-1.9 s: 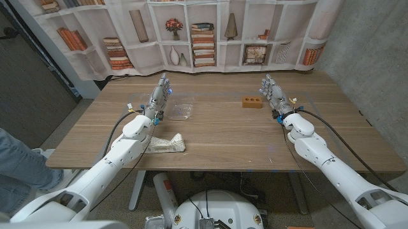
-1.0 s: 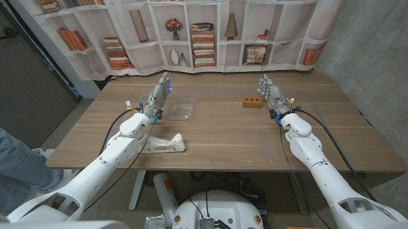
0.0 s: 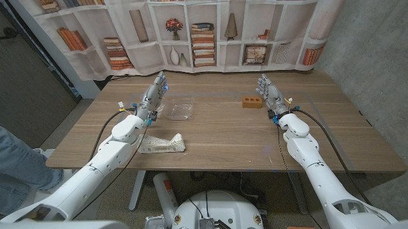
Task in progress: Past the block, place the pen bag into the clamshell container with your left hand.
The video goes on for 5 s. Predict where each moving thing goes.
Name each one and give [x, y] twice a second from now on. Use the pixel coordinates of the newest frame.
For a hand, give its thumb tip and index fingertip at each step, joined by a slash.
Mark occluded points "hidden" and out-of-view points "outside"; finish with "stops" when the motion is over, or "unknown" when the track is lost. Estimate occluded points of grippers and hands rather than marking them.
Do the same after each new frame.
left robot hand: [160, 78]/[162, 72] [158, 78]/[160, 72] [155, 79]/[158, 73] [154, 80]/[156, 74] [153, 82]/[155, 76] [151, 84]/[154, 78] [151, 86]/[154, 79] [152, 87]/[155, 81] [152, 88]/[155, 83] [153, 91]/[155, 86] [152, 94]/[154, 89]

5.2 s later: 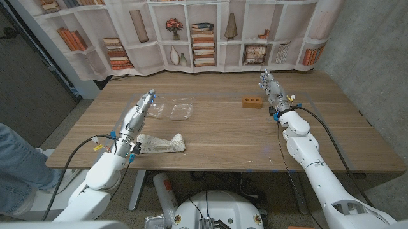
left robot hand: [151, 95]/[154, 90] [149, 97]/[149, 90] [150, 100]/[150, 92] [152, 103]/[150, 94] [154, 106]/[151, 95] [156, 112]/[153, 99] [159, 116]/[154, 101] [161, 119]/[155, 105] [164, 123]/[156, 108] [166, 127]/[157, 112] [168, 130]/[157, 113]

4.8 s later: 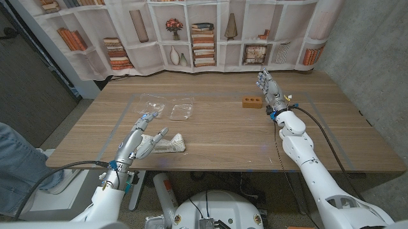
left robot hand: [168, 128]/[157, 113] [169, 131]/[157, 114] [170, 133]/[157, 115] [172, 136]/[159, 117] [174, 139]/[160, 118] [173, 142]/[159, 119] [171, 145]/[158, 120] [172, 147]/[160, 122] [173, 148]/[161, 124] stops

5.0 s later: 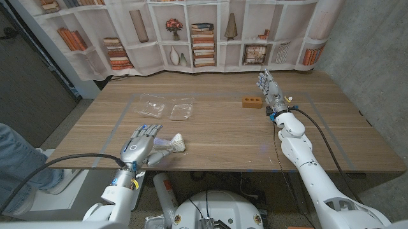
left robot hand: [175, 148]/[163, 125] [175, 148]/[164, 126] [175, 148]/[165, 127] [175, 148]/[167, 128] [174, 148]/[168, 129] [174, 147]/[169, 132] [173, 145]/[171, 134] [173, 143]/[173, 135] [173, 143]/[173, 136] stops
right robot hand: [268, 76]/[266, 70] [270, 76]/[267, 71] [270, 77]/[267, 71] [271, 77]/[269, 71] [272, 77]/[270, 72] [272, 78]/[270, 72] [273, 78]/[271, 72] [275, 78]/[273, 73] stops

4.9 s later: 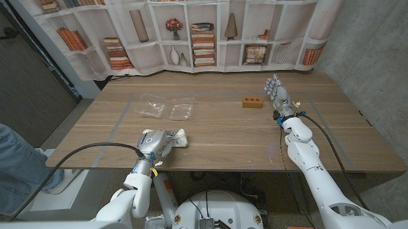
cream patterned pen bag: [165, 139] [165, 138] [164, 137] [164, 136] [164, 133] [164, 131] [164, 128] [162, 124] [160, 120] [158, 116] [156, 112]
left robot hand: [173, 140]/[174, 134] [173, 139]/[174, 133] [173, 138]/[173, 132] [173, 135]/[173, 130] [173, 133]/[172, 127] [172, 130]/[172, 125] [172, 127]/[172, 122] [171, 123]/[171, 118] [169, 119]/[168, 114] [167, 115]/[166, 110] [164, 111]/[163, 105]

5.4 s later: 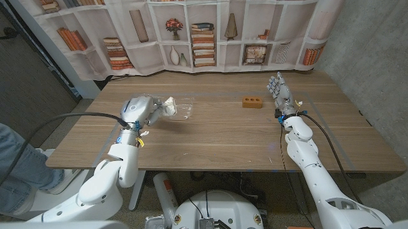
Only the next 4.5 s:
cream patterned pen bag: [154, 109] [152, 104] [150, 101] [149, 98] [149, 96] [149, 94] [150, 93] [154, 93] [158, 93] [161, 96]
left robot hand: [162, 107]/[161, 102] [160, 103]/[159, 98] [158, 99]/[157, 94] [157, 97]/[156, 92] [157, 95]/[156, 90] [158, 94]/[157, 88] [158, 92]/[157, 87] [162, 93]/[162, 87] [167, 93]/[166, 88] [170, 96]/[169, 90]

